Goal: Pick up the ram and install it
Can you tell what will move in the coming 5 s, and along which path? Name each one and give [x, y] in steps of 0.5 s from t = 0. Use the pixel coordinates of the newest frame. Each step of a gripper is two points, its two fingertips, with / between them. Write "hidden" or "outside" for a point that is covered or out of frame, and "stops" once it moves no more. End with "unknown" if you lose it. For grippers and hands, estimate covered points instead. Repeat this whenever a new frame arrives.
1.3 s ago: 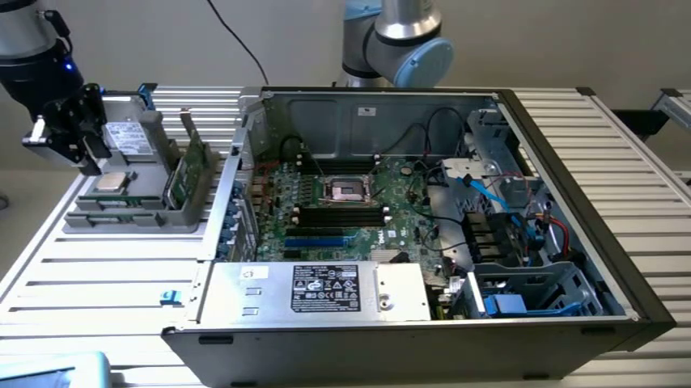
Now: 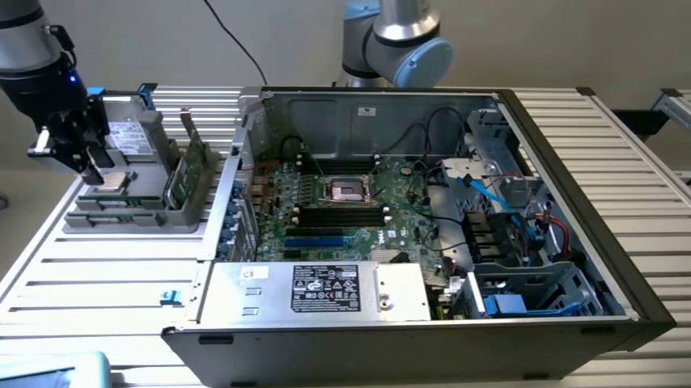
gripper: [106, 167]/[96, 183] [108, 171]/[98, 187] [110, 175]/[101, 190] [114, 180]/[105, 195] [116, 186]/[107, 202] [119, 193]/[109, 209] [122, 197]/[113, 213] [124, 201]/[115, 217] [124, 203]/[115, 219] [126, 206]/[117, 222] [127, 208]/[119, 224]

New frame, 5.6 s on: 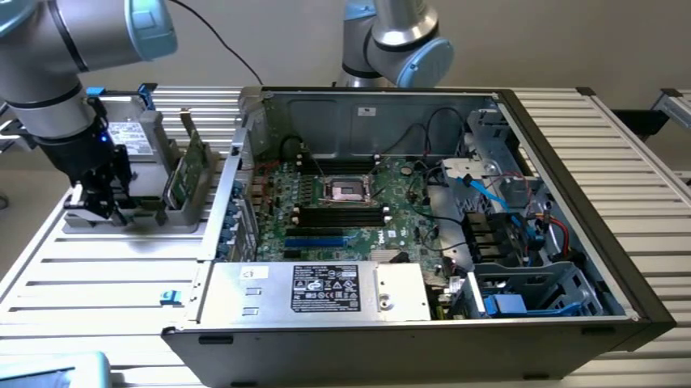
green RAM stick: [114, 218] [114, 218] [114, 217] [113, 217] [111, 214] [108, 211] [105, 206] [98, 197] [92, 187] [84, 177] [80, 165]
gripper: [128, 209]/[119, 225] [128, 209]/[120, 225] [128, 209]/[120, 225] [126, 213]/[122, 221] [125, 216]/[124, 218] [123, 214]/[122, 216] [117, 206]/[117, 207] [112, 196]/[110, 198] [105, 186]/[104, 187] [98, 175]/[97, 176] [93, 163]/[92, 165]

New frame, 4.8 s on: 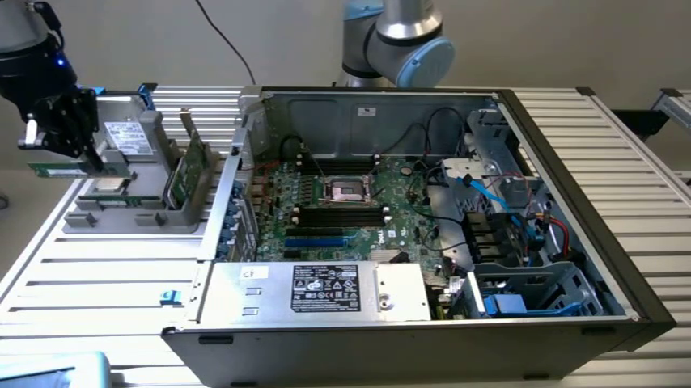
green RAM stick: [80, 170] [79, 157] [80, 145] [84, 131] [91, 118] [103, 109] [119, 101] [137, 98] [155, 94] [173, 91] [193, 89]
gripper: [94, 168]/[93, 170] [92, 156]/[91, 158] [96, 143]/[95, 145] [101, 129]/[100, 131] [109, 116]/[107, 117] [121, 104]/[120, 105] [137, 98]/[136, 100] [155, 95]/[154, 96] [173, 91]/[172, 93] [192, 88]/[191, 90] [211, 86]/[210, 88]

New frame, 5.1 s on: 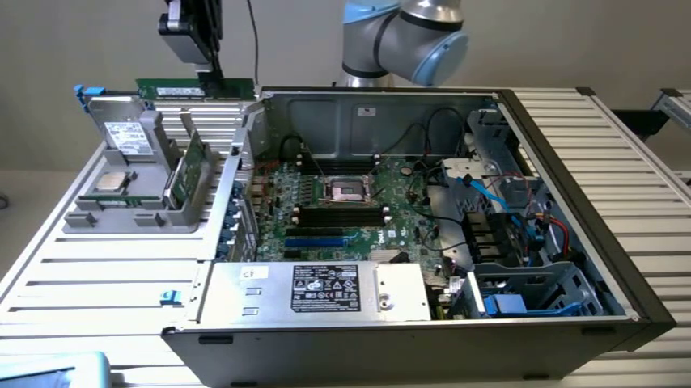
green RAM stick: [197, 88] [213, 87] [234, 85] [255, 85] [274, 85] [294, 85] [312, 86] [329, 86] [335, 85] stops
gripper: [215, 86]/[214, 87] [234, 84]/[234, 85] [254, 82]/[254, 84] [273, 82]/[273, 83] [293, 82]/[293, 83] [313, 82]/[313, 83] [332, 82]/[332, 84] [347, 83]/[347, 85] [353, 82]/[353, 83] stops

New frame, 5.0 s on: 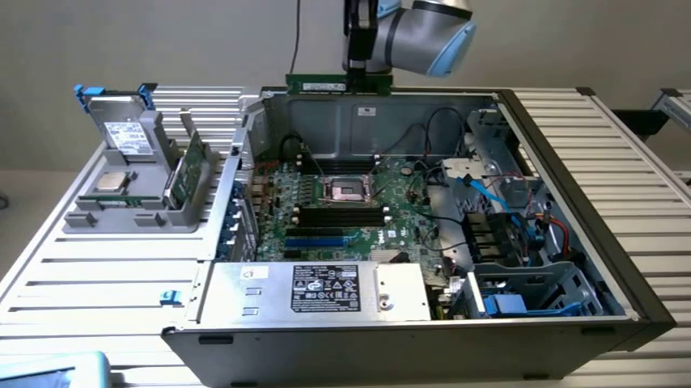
green RAM stick: [339, 84] [339, 84] [340, 84] [340, 85] [340, 89] [339, 94] [339, 99] [339, 104] [340, 109] [341, 116] [342, 122]
gripper: [355, 81]/[355, 83] [356, 81]/[356, 83] [356, 81]/[356, 83] [356, 82]/[356, 83] [356, 84]/[356, 86] [355, 91]/[355, 92] [355, 97]/[355, 98] [355, 102]/[355, 103] [355, 106]/[355, 107] [356, 112]/[356, 113] [357, 120]/[357, 122]

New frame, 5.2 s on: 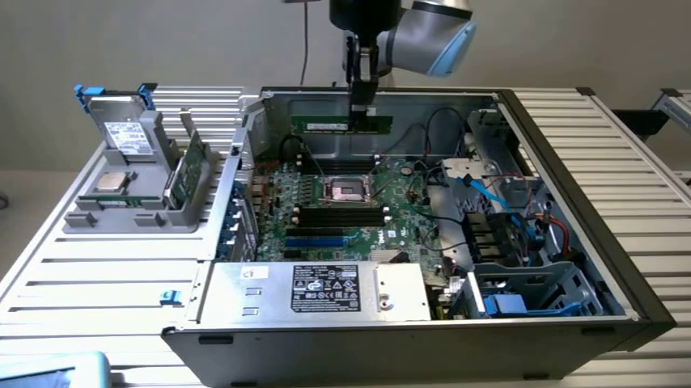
green RAM stick: [342, 125] [342, 130] [342, 134] [341, 137] [341, 144] [341, 151] [342, 157] [342, 162] [342, 168] [343, 173] [343, 177]
gripper: [357, 124]/[357, 125] [357, 129]/[357, 131] [357, 130]/[357, 131] [356, 134]/[357, 135] [357, 141]/[357, 142] [357, 149]/[357, 150] [357, 154]/[357, 156] [357, 161]/[357, 162] [358, 165]/[358, 166] [358, 170]/[358, 171] [358, 175]/[358, 176]

